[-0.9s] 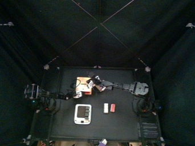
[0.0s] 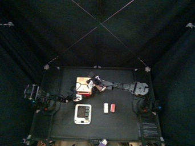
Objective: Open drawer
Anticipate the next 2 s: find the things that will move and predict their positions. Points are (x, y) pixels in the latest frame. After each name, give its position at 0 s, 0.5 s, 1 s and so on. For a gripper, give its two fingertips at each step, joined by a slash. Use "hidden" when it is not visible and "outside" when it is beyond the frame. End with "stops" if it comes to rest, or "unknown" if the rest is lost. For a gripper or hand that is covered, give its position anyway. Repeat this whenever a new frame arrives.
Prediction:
wooden drawer with red front: (83, 91) (83, 94) (83, 96) stops
left gripper: (85, 97)/(85, 96) (85, 100)/(84, 99) (84, 103)/(84, 102) stops

